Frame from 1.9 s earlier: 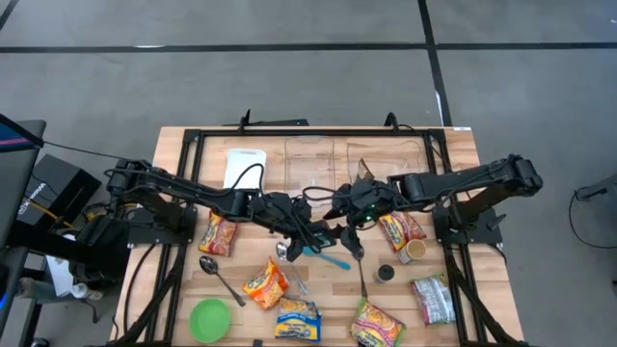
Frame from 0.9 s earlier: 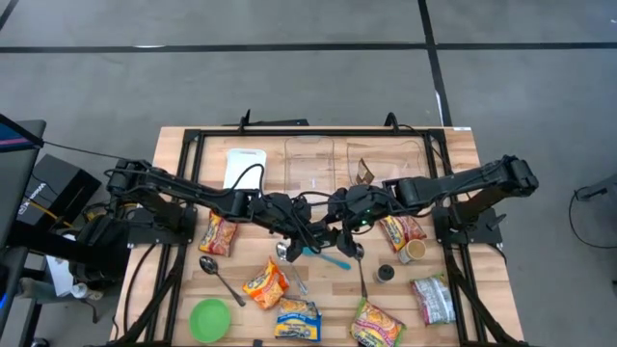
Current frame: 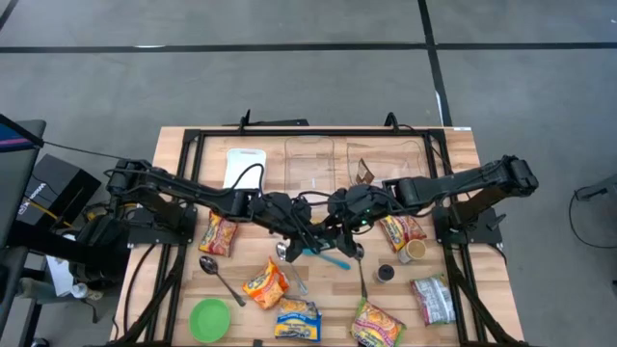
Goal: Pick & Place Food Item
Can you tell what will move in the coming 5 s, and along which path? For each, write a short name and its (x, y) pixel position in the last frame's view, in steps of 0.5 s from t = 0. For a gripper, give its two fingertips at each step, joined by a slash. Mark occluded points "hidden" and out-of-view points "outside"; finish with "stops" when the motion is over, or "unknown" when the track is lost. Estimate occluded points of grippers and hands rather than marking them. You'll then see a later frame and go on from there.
black spice box: (324, 237) (324, 238) (324, 236) (342, 206) (363, 171) (376, 155) (381, 162) (386, 168) (381, 171) (373, 172) (373, 172)
robot's left gripper: (322, 235)/(323, 245) (310, 234)/(311, 245) (294, 219)/(296, 230) (271, 186)/(273, 195) (256, 171)/(258, 179) stops
robot's right gripper: (319, 237)/(319, 229) (321, 238)/(321, 230) (323, 236)/(323, 228) (332, 209)/(334, 202) (356, 164)/(362, 158) (386, 147)/(393, 143) (398, 143)/(406, 140) (394, 155)/(402, 154) (379, 158)/(386, 158) (373, 163)/(380, 162) (372, 165)/(381, 164)

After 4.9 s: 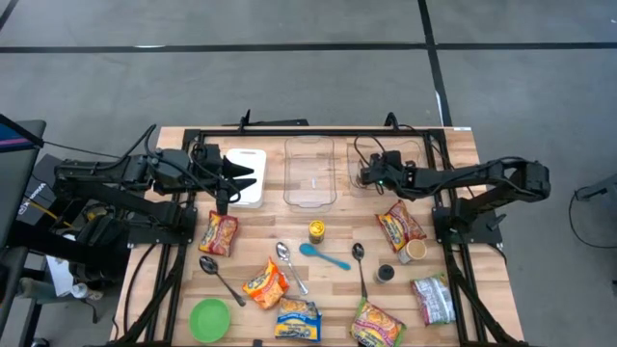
robot's left gripper: (255, 170)/(258, 178) (255, 170)/(258, 178) (255, 170)/(258, 178) (255, 170)/(258, 178) (255, 170)/(258, 178) (255, 170)/(258, 178) (255, 170)/(258, 178) (257, 164)/(259, 172) (256, 154)/(258, 162) (262, 204)/(260, 211) (269, 255)/(269, 264)
robot's right gripper: (373, 164)/(381, 163) (371, 165)/(381, 164) (371, 163)/(382, 162) (376, 152)/(385, 151) (372, 159)/(377, 157) (367, 194)/(367, 193) stops

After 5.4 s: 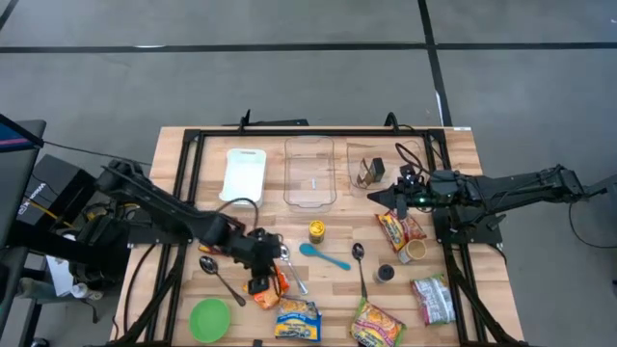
robot's left gripper: (275, 265)/(276, 274) (272, 249)/(276, 256) (268, 248)/(274, 254) (266, 251)/(272, 256) (270, 251)/(278, 258) (267, 254)/(277, 262) (268, 260)/(277, 267) (267, 260)/(275, 268) stops

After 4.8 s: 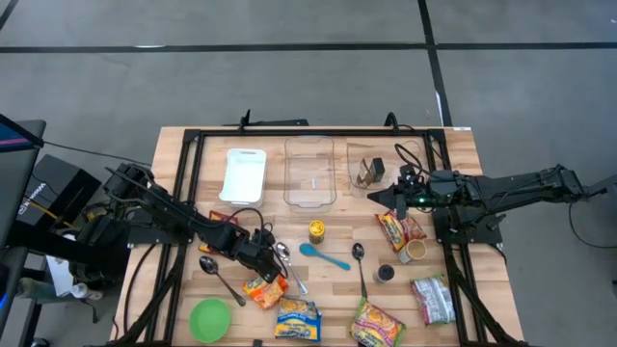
orange noodle packet: (266, 287) (266, 287) (266, 284) (271, 269) (281, 233) (292, 196) (300, 168) (304, 159) (305, 162) (305, 166) (306, 167)
robot's left gripper: (267, 263)/(273, 268) (269, 265)/(271, 267) (271, 266)/(271, 266) (278, 257)/(278, 257) (287, 243)/(287, 243) (293, 197)/(293, 197) (288, 150)/(289, 150) (300, 147)/(300, 147) (307, 158)/(307, 158) stops

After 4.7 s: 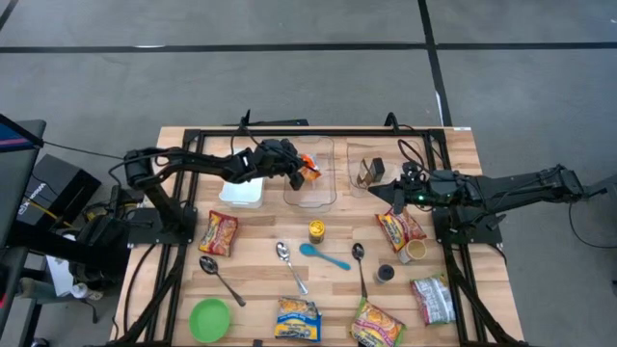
robot's left gripper: (306, 162)/(306, 162) (307, 160)/(308, 162) (310, 154)/(315, 162) (312, 159)/(316, 165) (303, 160)/(304, 165) (279, 188)/(277, 195) (269, 233)/(265, 238) (245, 266)/(247, 269) (215, 221)/(220, 224) (219, 218)/(225, 222) (233, 212)/(241, 220)

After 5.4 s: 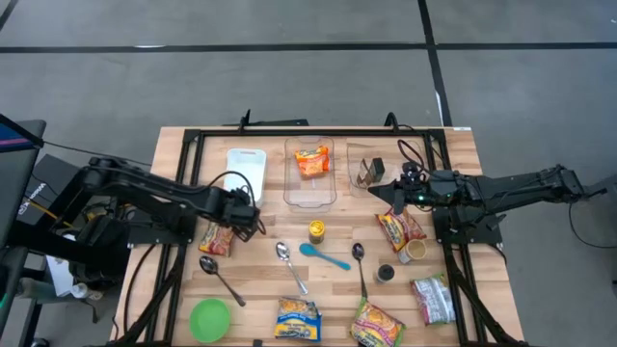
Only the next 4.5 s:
red noodle packet: (219, 233) (219, 233) (219, 233) (219, 233) (219, 233) (221, 235) (225, 236) (237, 235) (262, 229) (278, 233)
robot's left gripper: (232, 215)/(241, 222) (234, 216)/(243, 223) (232, 220)/(241, 226) (233, 221)/(241, 225) (234, 221)/(240, 225) (239, 223)/(242, 224) (244, 224)/(244, 224) (252, 227)/(252, 227) (263, 218)/(263, 218) (273, 223)/(273, 223)

